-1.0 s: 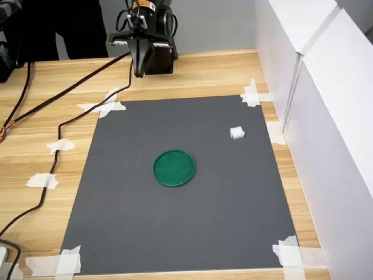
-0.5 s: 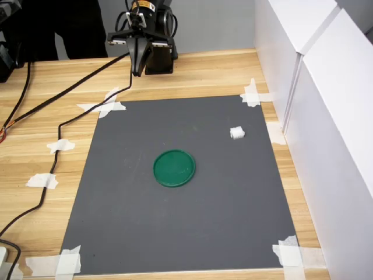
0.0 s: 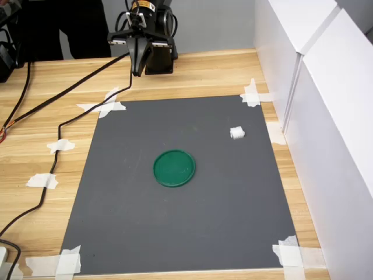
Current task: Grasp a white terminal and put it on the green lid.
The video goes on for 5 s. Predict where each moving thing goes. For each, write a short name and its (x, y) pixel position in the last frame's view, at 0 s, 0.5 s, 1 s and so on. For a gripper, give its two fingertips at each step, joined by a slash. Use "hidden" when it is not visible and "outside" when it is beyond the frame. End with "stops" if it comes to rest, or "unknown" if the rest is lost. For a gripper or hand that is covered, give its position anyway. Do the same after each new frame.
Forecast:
gripper: (139, 79)/(139, 79) (139, 78)/(139, 78) (133, 63)/(133, 63) (133, 66)/(133, 66) (163, 63)/(146, 69) (193, 70)/(158, 81) (239, 99)/(206, 112) (256, 115)/(225, 127) (251, 124)/(221, 134) (251, 128)/(221, 138) (243, 131)/(229, 136)

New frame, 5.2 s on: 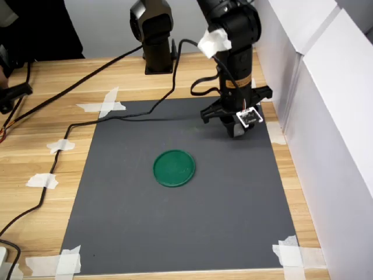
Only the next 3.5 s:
white terminal: (238, 130) (186, 136) (172, 155) (170, 161) stops
gripper: (243, 129)/(230, 135) (195, 135)/(180, 140) (180, 151)/(165, 157) (178, 158)/(163, 164) (181, 152)/(154, 161) (131, 91)/(125, 92) (134, 64)/(134, 64) (139, 67)/(139, 67)

